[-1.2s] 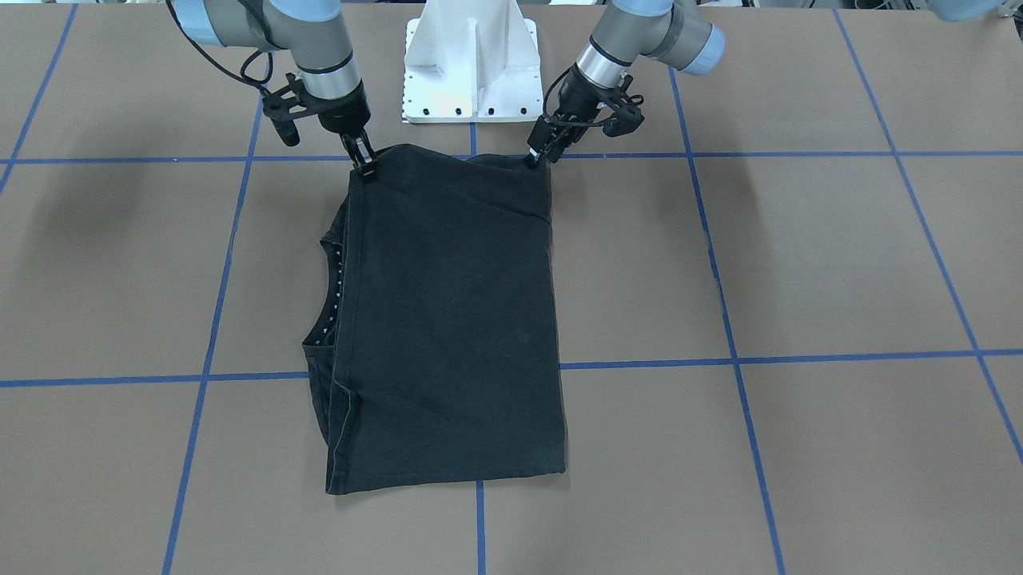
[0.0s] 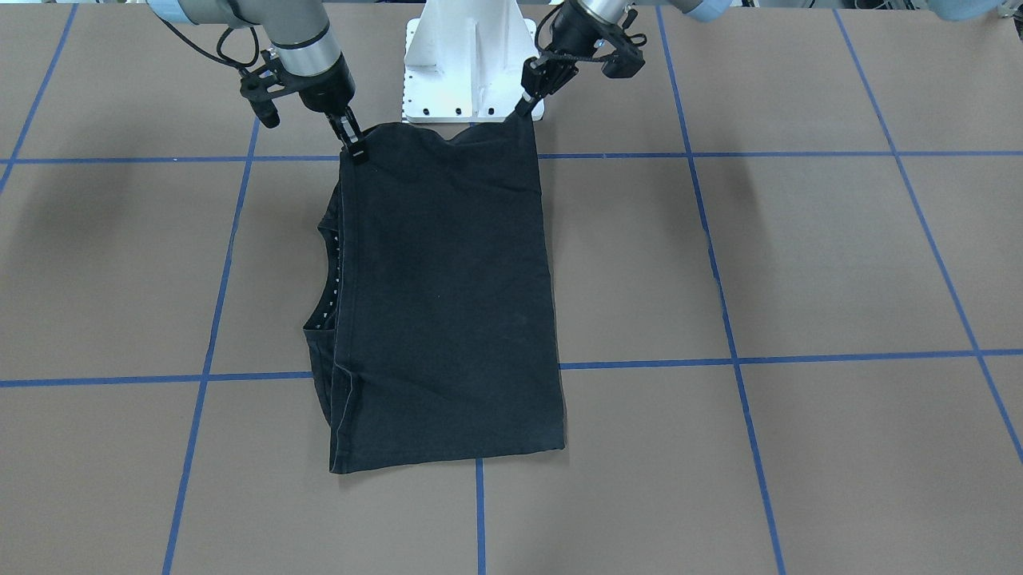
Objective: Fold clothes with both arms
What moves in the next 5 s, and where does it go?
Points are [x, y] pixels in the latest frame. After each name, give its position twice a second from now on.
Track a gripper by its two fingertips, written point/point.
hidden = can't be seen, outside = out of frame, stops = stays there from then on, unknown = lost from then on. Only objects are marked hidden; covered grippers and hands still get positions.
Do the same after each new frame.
black t-shirt: [443, 303] [443, 289] [440, 317] [437, 351] [435, 371] stops
robot's left gripper: [519, 114]/[518, 114] [516, 101]/[515, 101] [524, 194]/[523, 194] [550, 327]/[547, 328] [608, 429]/[575, 449] [605, 413]/[563, 433] [643, 376]/[593, 380] [760, 347]/[702, 334] [934, 327]/[867, 303] outside/[1010, 277] outside
robot's right gripper: [361, 163]/[359, 161] [340, 169]/[338, 166] [343, 236]/[341, 234] [354, 348]/[352, 344] [356, 463]/[339, 438] [343, 487]/[302, 434] [301, 405]/[249, 370] [175, 360]/[109, 348] outside outside outside

